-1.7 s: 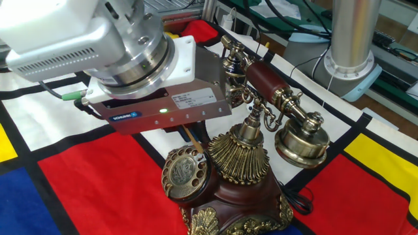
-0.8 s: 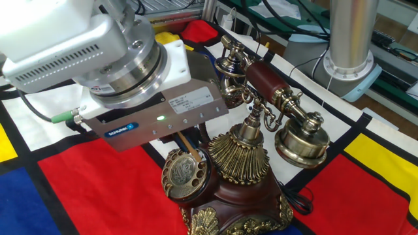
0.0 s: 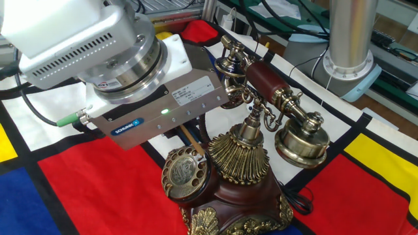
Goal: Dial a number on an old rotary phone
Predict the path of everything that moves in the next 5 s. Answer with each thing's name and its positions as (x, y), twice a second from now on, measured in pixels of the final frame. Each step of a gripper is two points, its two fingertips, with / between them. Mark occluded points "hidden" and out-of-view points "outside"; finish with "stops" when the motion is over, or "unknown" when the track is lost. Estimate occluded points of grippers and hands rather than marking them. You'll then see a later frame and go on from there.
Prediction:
wooden stick: (191, 139) (191, 140) (188, 145) (189, 154) (186, 161) (183, 167) (180, 174) (179, 175) stops
robot gripper: (188, 145)/(199, 140) (188, 146)/(199, 141) (186, 152)/(198, 148) (188, 161)/(199, 156) (185, 168)/(197, 163) (182, 175)/(194, 169) (178, 181)/(190, 176) (178, 183)/(189, 177) stops

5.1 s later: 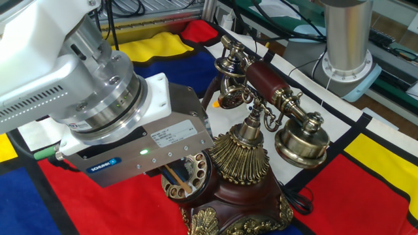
wooden stick: (177, 178) (178, 177) (171, 179) (164, 182) (158, 181) (153, 180) (159, 182) stops
robot gripper: (175, 185)/(187, 179) (176, 184)/(188, 179) (168, 185)/(180, 180) (165, 193)/(178, 189) (158, 192)/(170, 188) (150, 190)/(163, 187) (155, 194)/(168, 191) stops

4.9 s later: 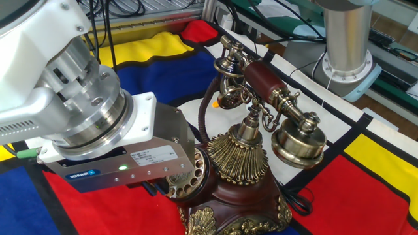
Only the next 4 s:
wooden stick: (156, 183) (156, 183) (156, 183) (155, 183) (154, 181) (152, 178) (135, 193) (117, 208) (99, 223)
robot gripper: (153, 195)/(166, 192) (153, 195)/(166, 192) (153, 196)/(166, 192) (153, 196)/(166, 193) (151, 193)/(164, 190) (150, 191)/(162, 187) (131, 205)/(143, 202) (112, 220)/(124, 216) (93, 234)/(105, 231)

